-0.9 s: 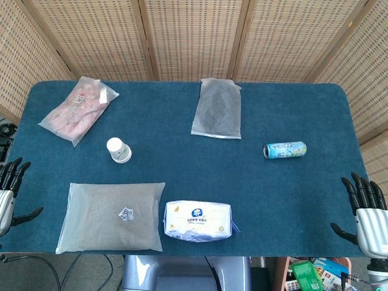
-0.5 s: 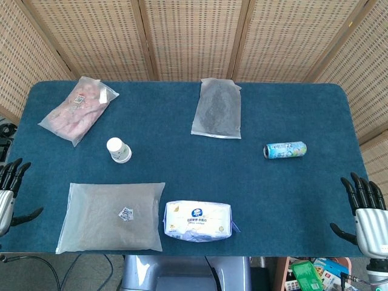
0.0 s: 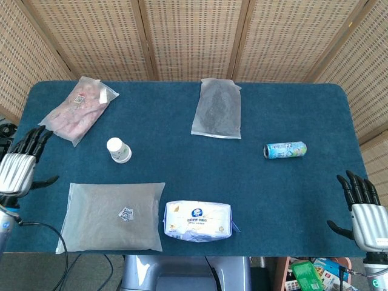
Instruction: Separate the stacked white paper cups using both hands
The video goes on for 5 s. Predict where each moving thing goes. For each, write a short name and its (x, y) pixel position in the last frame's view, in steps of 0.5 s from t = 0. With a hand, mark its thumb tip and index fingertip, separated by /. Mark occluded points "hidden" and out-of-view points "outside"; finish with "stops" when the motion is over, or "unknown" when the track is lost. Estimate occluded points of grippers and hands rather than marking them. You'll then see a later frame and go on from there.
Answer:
white paper cup: (118, 149) (118, 149) (118, 149) (118, 149) (117, 149) (121, 146) (142, 142) (174, 144) (197, 149) (208, 153) (210, 155)
stack of white paper cups: (119, 151) (119, 151) (119, 151) (119, 151) (119, 150) (124, 148) (147, 144) (178, 146) (202, 152) (213, 156) (214, 157)
left robot hand: (58, 176)/(53, 132) (105, 159)/(115, 119) (114, 158)/(123, 127) (117, 157)/(125, 134) (116, 157)/(120, 137) (119, 154)/(119, 134) (139, 148)/(138, 130) (167, 148)/(169, 130) (190, 153)/(193, 134) (201, 157)/(204, 138) (203, 158)/(206, 139)
right robot hand: (328, 221)/(338, 176) (331, 218)/(341, 173) (335, 218)/(346, 173) (336, 218)/(349, 174) (336, 218)/(348, 174) (333, 217)/(343, 172) (325, 194)/(327, 158) (303, 168)/(297, 143) (271, 162)/(263, 142) (244, 164)/(236, 149) (230, 165)/(222, 153)

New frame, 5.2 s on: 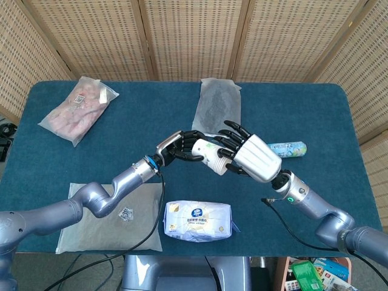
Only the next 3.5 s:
white paper cup: (210, 155) (209, 155) (209, 155) (210, 155) (204, 151) (182, 141) (150, 136) (127, 140)
stack of white paper cups: (214, 157) (213, 157) (213, 158) (215, 157) (220, 159) (241, 154) (260, 160) (271, 166)
left robot hand: (203, 158)/(206, 139) (202, 158)/(205, 139) (203, 158)/(205, 139) (204, 159)/(206, 139) (198, 154)/(200, 136) (176, 145)/(178, 129) (146, 141)/(148, 123) (124, 147)/(128, 124)
right robot hand: (227, 165)/(219, 155) (225, 163)/(219, 155) (225, 164)/(218, 155) (224, 162)/(217, 155) (231, 162)/(225, 155) (254, 159)/(247, 151) (265, 163)/(258, 156) (267, 166)/(256, 157)

